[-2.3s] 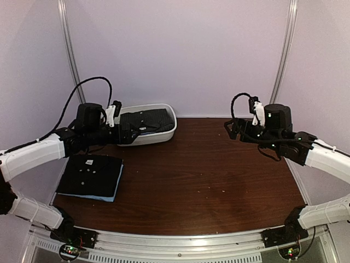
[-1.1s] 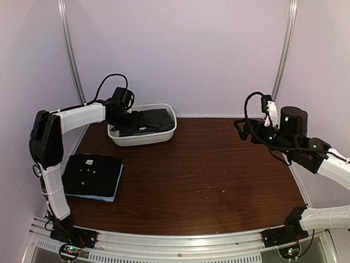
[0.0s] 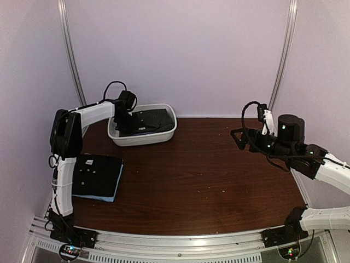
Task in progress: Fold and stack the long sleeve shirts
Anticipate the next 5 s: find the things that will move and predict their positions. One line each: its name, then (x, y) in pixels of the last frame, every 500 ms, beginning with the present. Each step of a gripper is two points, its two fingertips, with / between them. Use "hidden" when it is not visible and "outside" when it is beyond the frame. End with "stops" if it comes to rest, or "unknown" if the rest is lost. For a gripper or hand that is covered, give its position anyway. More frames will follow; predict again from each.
dark pinstriped shirt: (146, 122) (144, 117) (153, 108) (169, 127) (186, 158) (196, 177) (196, 181) stops
robot's left gripper: (133, 129)/(133, 129) (133, 108)/(134, 108) (152, 76)/(153, 76) (185, 53)/(185, 53) (190, 55)/(191, 54) (163, 141)/(171, 138) (146, 132)/(161, 128) (165, 166)/(180, 166) (175, 177)/(187, 177) (184, 176)/(192, 175) (186, 173)/(186, 173)
robot's right gripper: (231, 132)/(249, 134) (225, 133)/(242, 135) (217, 123)/(234, 126) (201, 126)/(219, 126) (216, 105)/(235, 107) (211, 143)/(231, 142) (211, 156)/(231, 154) (212, 157)/(231, 154) (206, 156)/(225, 151) (204, 158)/(224, 153) (202, 161)/(221, 155)

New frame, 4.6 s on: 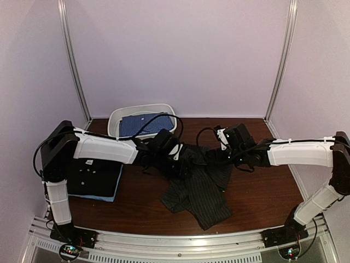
dark pinstriped shirt: (196, 181) (195, 181) (194, 181) (192, 179) (188, 158) (190, 128) (201, 109) (204, 151) (210, 186) stops
robot's left gripper: (185, 176)/(192, 176) (184, 171)/(184, 171) (177, 167)/(177, 167) (166, 163)/(166, 163) (142, 150)/(142, 150) (124, 85)/(124, 85) (105, 34)/(105, 34) (139, 114)/(139, 114) (149, 142)/(149, 142) (150, 148)/(157, 147) (163, 127)/(178, 128)
robot's right gripper: (204, 159)/(224, 153) (201, 161)/(220, 155) (193, 165)/(211, 156) (200, 161)/(208, 158) (219, 127)/(219, 127) (258, 63)/(258, 63) (300, 18)/(300, 18) (248, 108)/(248, 108) (245, 137)/(247, 138) (235, 130)/(248, 131) (221, 137)/(236, 137)

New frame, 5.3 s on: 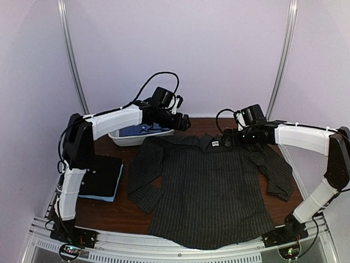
white plastic basket: (142, 125) (140, 124) (125, 124) (110, 123) stops
folded blue checked shirt: (145, 124) (144, 124) (129, 124) (114, 123) (112, 123) hidden (112, 123) (112, 123) (112, 123) (112, 123) hidden
robot's left gripper: (175, 125)/(190, 126) (179, 131)/(194, 130) (152, 129)/(168, 124) (141, 123)/(158, 119) (140, 109)/(158, 106) (144, 132)/(162, 132) (159, 151)/(176, 153) (175, 146)/(189, 149) (152, 133)/(164, 132) (163, 124)/(177, 124) (167, 152)/(181, 153)
robot's right gripper: (222, 140)/(241, 140) (227, 136)/(246, 138) (227, 141)/(245, 144) (220, 148)/(238, 149) (218, 149)/(233, 152) (210, 136)/(223, 142) (208, 118)/(215, 129) (210, 105)/(212, 116) (217, 111)/(223, 122) (218, 130)/(228, 140) (224, 143)/(235, 153)

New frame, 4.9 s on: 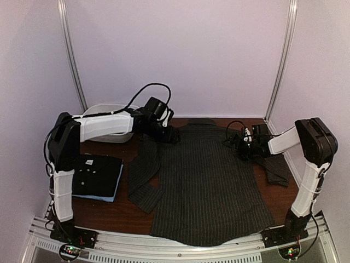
dark pinstriped shirt: (207, 181) (207, 181) (205, 176) stops
robot's left gripper: (166, 139)/(181, 141) (164, 160)/(179, 162) (160, 149)/(174, 149) (161, 150)/(175, 150) (161, 150)/(175, 150) (161, 150)/(175, 150) (161, 150)/(175, 151) (154, 137)/(169, 137) (135, 166)/(150, 166) (121, 180)/(138, 178) (125, 181)/(136, 179)
robot's right gripper: (223, 142)/(233, 152) (226, 140)/(236, 149) (225, 136)/(237, 143) (215, 165)/(229, 169) (206, 208)/(221, 208) (206, 209)/(221, 210) (200, 219)/(215, 218) (196, 202)/(214, 200) (196, 176)/(217, 172) (193, 167)/(214, 164) (192, 162)/(212, 159)

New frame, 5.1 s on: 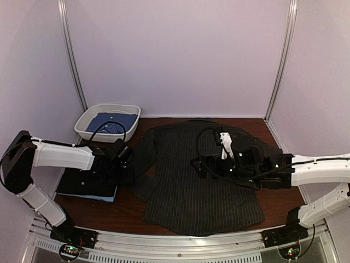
robot's left gripper: (124, 181)/(135, 180) (125, 184)/(131, 184) (139, 170)/(140, 170) (153, 157)/(153, 157) (158, 155)/(158, 155) (158, 154)/(158, 154) (156, 155)/(157, 154) (143, 150)/(150, 147) (133, 191)/(141, 190) (137, 206)/(145, 206) (139, 217)/(146, 217)
robot's right gripper: (191, 162)/(212, 159) (188, 165)/(208, 162) (174, 172)/(193, 166) (159, 173)/(177, 166) (151, 177)/(168, 170) (154, 174)/(165, 171) (166, 165)/(166, 165) (189, 128)/(189, 128) (217, 111)/(217, 111) (228, 115)/(228, 115) (228, 114)/(228, 114)

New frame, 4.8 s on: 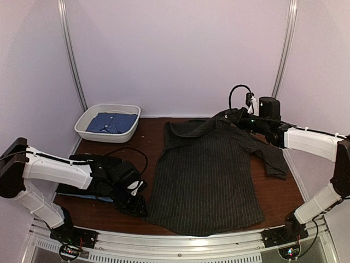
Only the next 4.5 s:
robot's left gripper: (140, 215)/(147, 215) (144, 217)/(145, 218) (130, 205)/(130, 205) (146, 194)/(146, 194) (172, 203)/(172, 203) (178, 209)/(178, 209) (180, 211)/(186, 215) (185, 201)/(191, 204) (183, 194)/(189, 195) (184, 191)/(190, 192)
robot's right gripper: (228, 115)/(228, 115) (228, 113)/(228, 113) (222, 114)/(222, 114) (229, 101)/(229, 101) (247, 93)/(247, 93) (247, 101)/(247, 101) (249, 127)/(249, 127) (232, 157)/(233, 157) (231, 161)/(237, 165) (234, 157)/(246, 160)

